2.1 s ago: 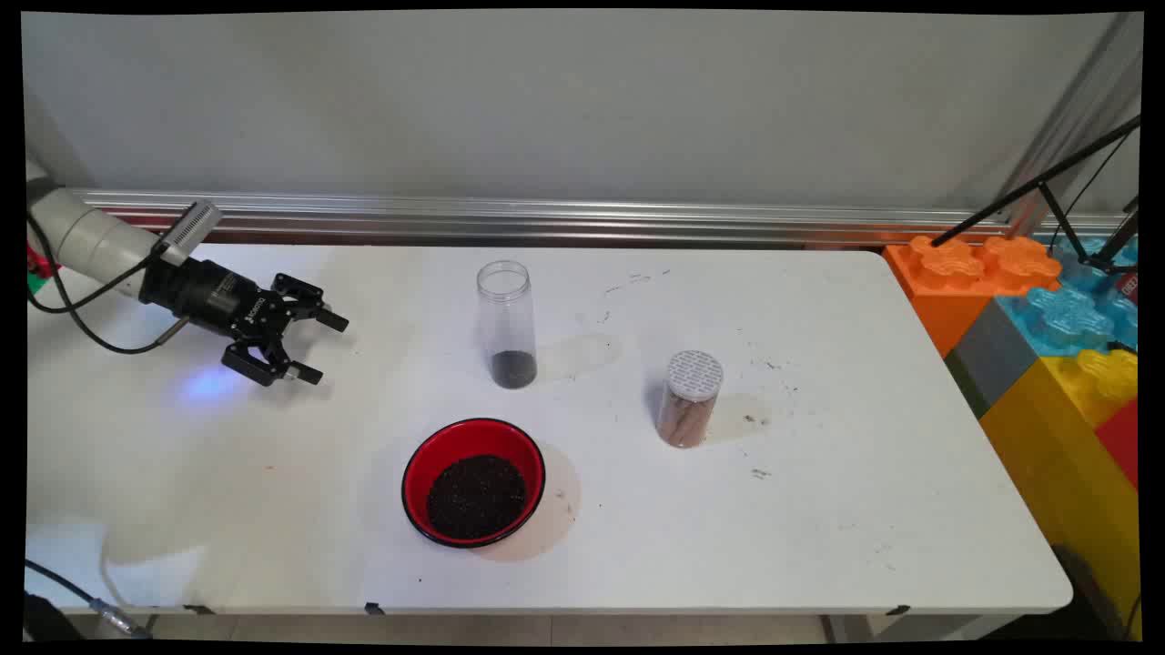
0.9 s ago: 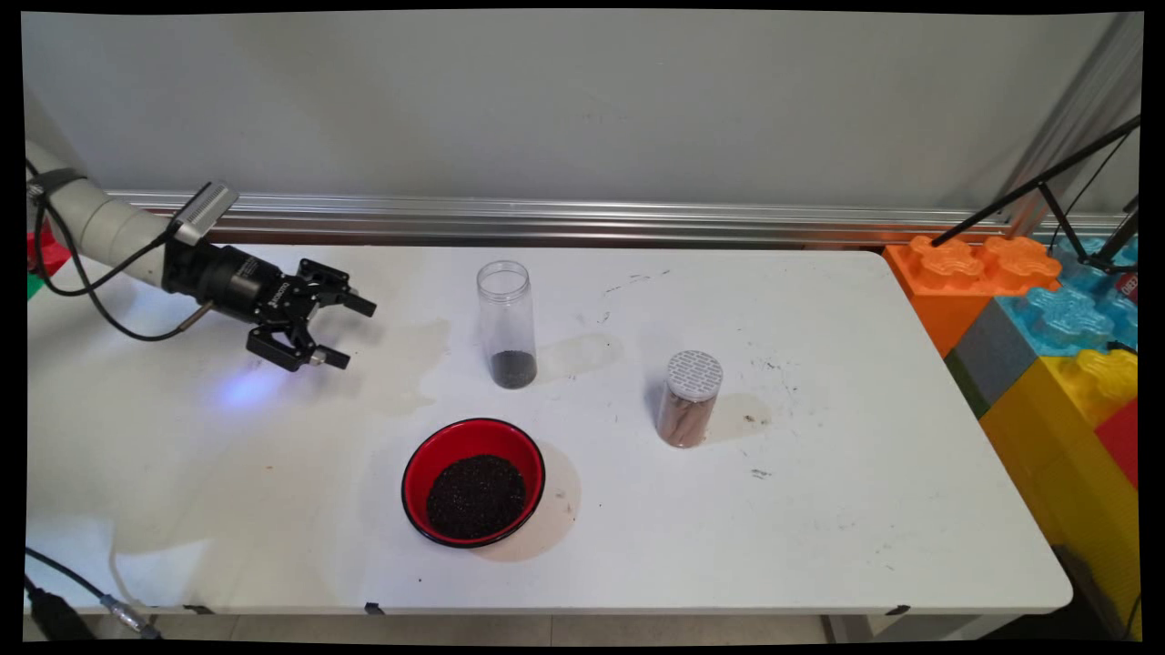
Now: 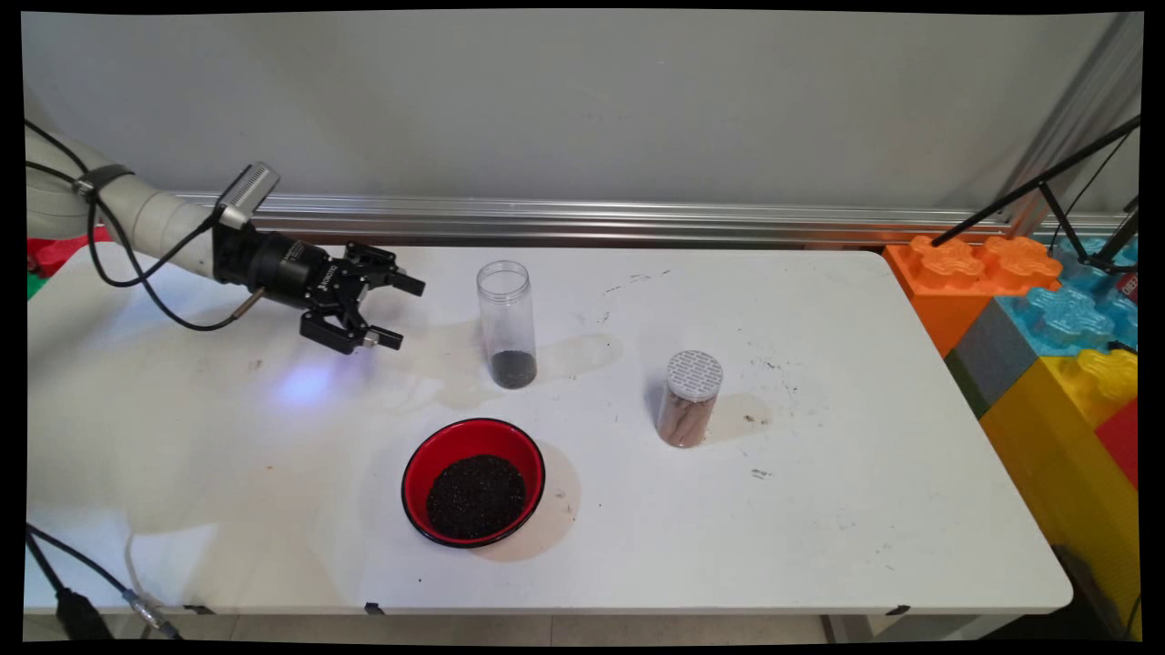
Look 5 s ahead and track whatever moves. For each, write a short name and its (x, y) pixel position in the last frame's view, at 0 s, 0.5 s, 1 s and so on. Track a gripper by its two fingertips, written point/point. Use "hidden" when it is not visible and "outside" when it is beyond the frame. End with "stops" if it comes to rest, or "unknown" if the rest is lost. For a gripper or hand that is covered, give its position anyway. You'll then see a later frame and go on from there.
clear plastic jar: (508, 324) (508, 324) (508, 324) (508, 324) (508, 324) (508, 324) (508, 324) (508, 324) (509, 320) (509, 310) (506, 298)
black two-finger gripper: (422, 289)/(401, 342) (451, 279)/(433, 334) (477, 270)/(462, 326) (498, 263)/(486, 320) (510, 263)/(499, 319) (518, 267)/(507, 323) (521, 273)/(513, 327) (526, 283)/(524, 324) (525, 278)/(524, 319) (522, 267)/(524, 311) (519, 261)/(518, 305)

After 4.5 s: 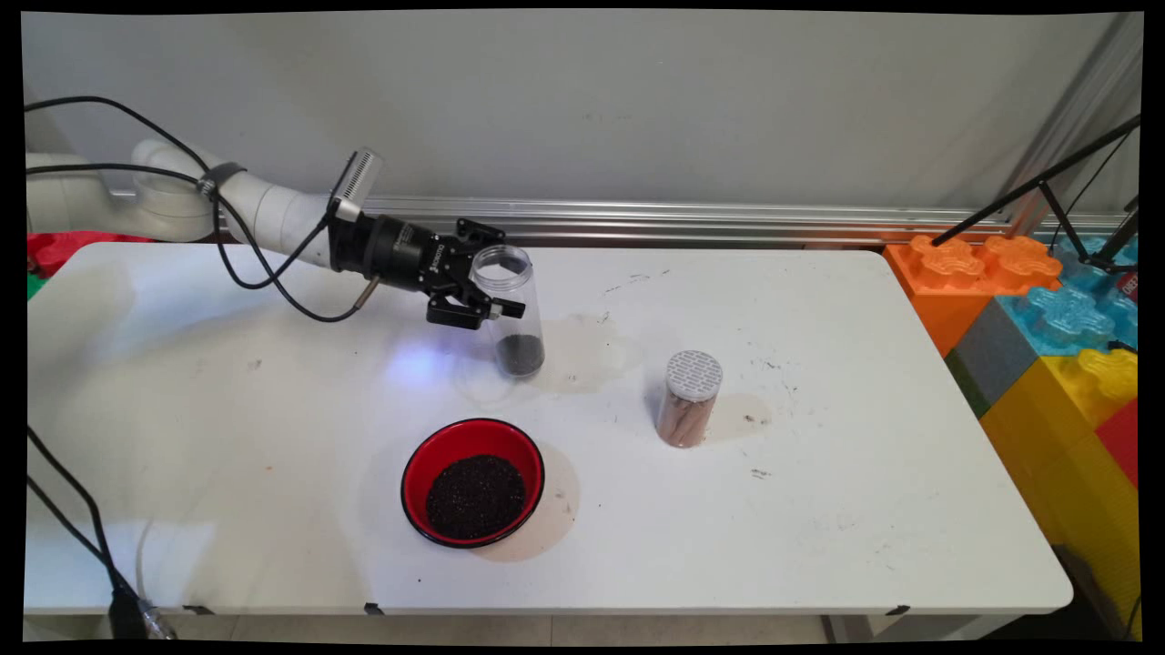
clear plastic jar: (510, 311) (506, 299) (503, 287) (498, 291) (493, 297) (488, 308) (488, 317) (493, 318) (500, 316) (507, 315) (514, 313)
black two-finger gripper: (522, 267)/(524, 311) (519, 261)/(518, 305) (516, 256)/(512, 299) (512, 264)/(504, 312) (509, 274)/(496, 327) (503, 290)/(488, 346) (500, 305)/(486, 359) (499, 316)/(487, 365) (501, 325)/(490, 368) (504, 331)/(495, 369) (507, 336)/(500, 369)

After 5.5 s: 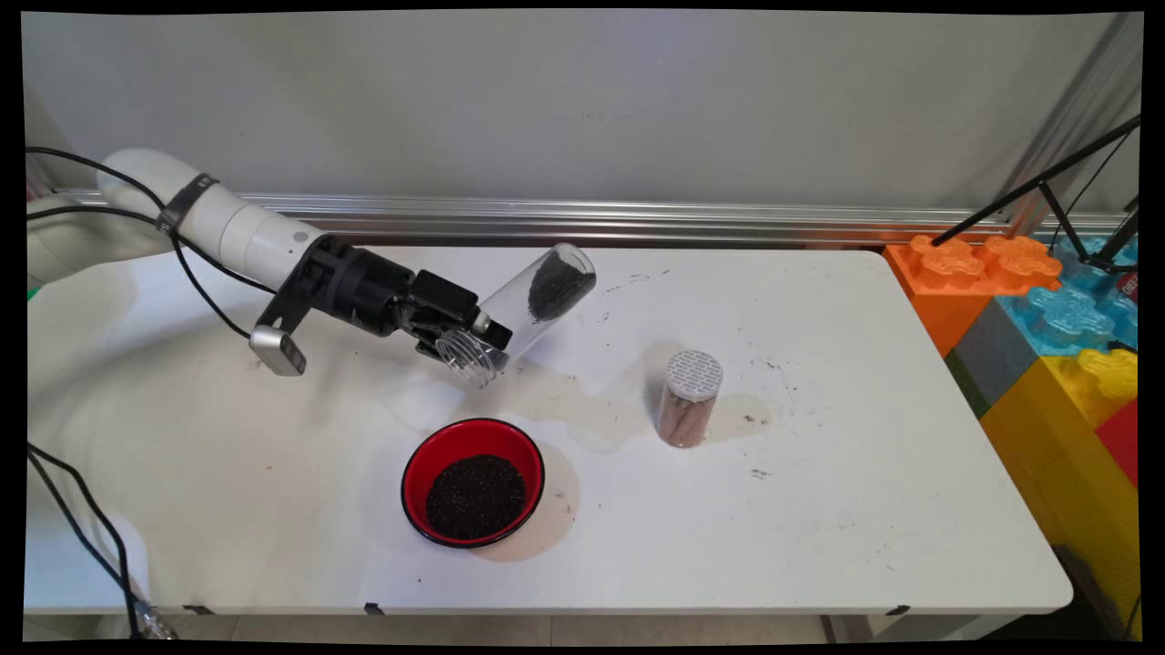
black two-finger gripper: (510, 340)/(502, 371) (510, 344)/(502, 371) (508, 350)/(502, 373) (508, 355)/(502, 375) (506, 360)/(502, 376) (505, 364)/(502, 377) (502, 368)/(502, 377) (499, 371)/(502, 377) stops

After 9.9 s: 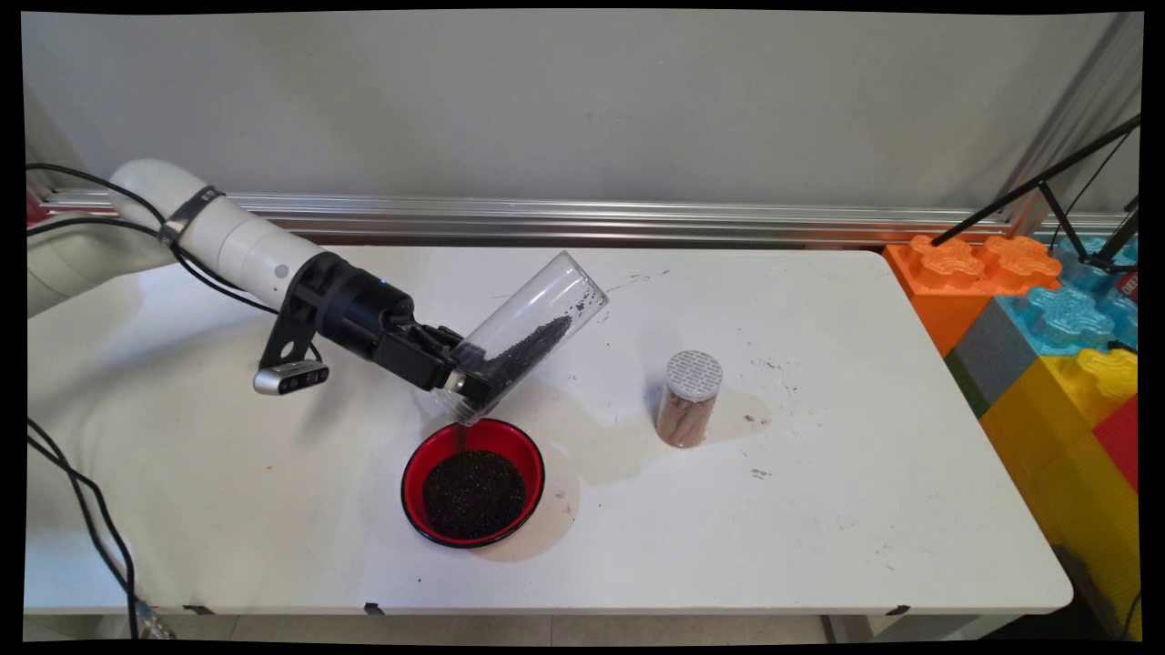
black two-finger gripper: (488, 391)/(502, 373) (486, 393)/(502, 373) (486, 395)/(502, 373) (486, 395)/(502, 371) (484, 395)/(502, 370) (483, 395)/(502, 368) (481, 395)/(502, 368) (481, 397)/(502, 366) (479, 401)/(501, 367) (477, 405)/(499, 369) (471, 412)/(495, 373)

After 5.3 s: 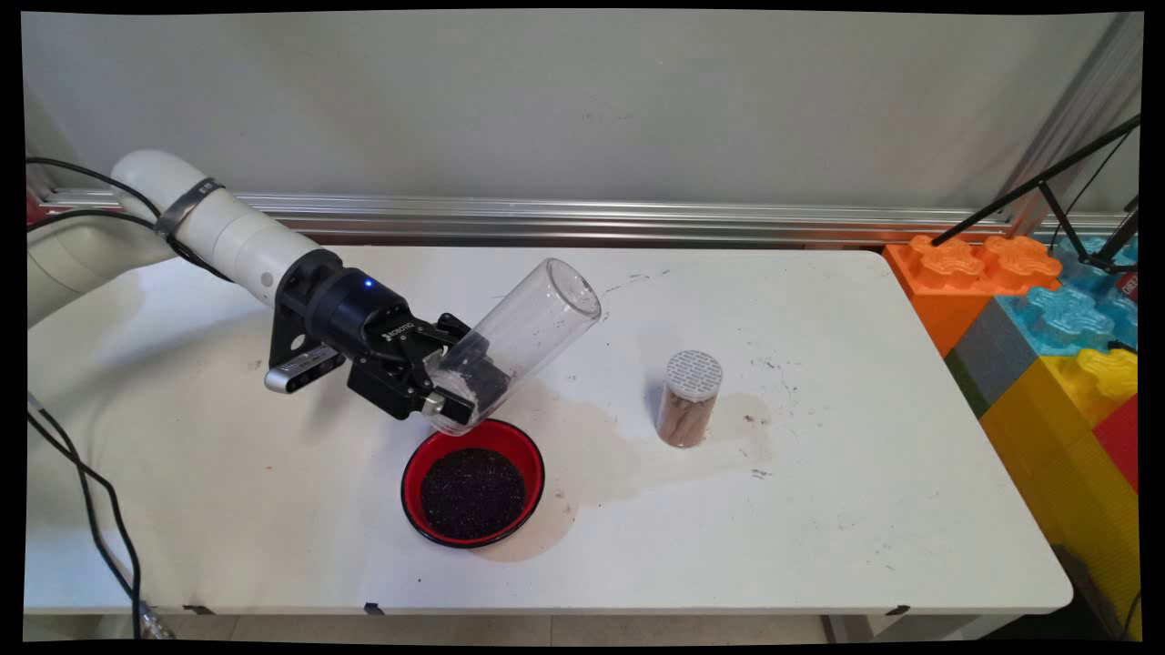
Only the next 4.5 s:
black two-finger gripper: (468, 417)/(493, 375) (464, 423)/(492, 378) (468, 422)/(495, 375) (472, 420)/(497, 374) (473, 420)/(497, 378) (472, 417)/(491, 385) (470, 414)/(485, 391) (474, 401)/(480, 399) (487, 380)/(485, 399) (501, 360)/(493, 394)

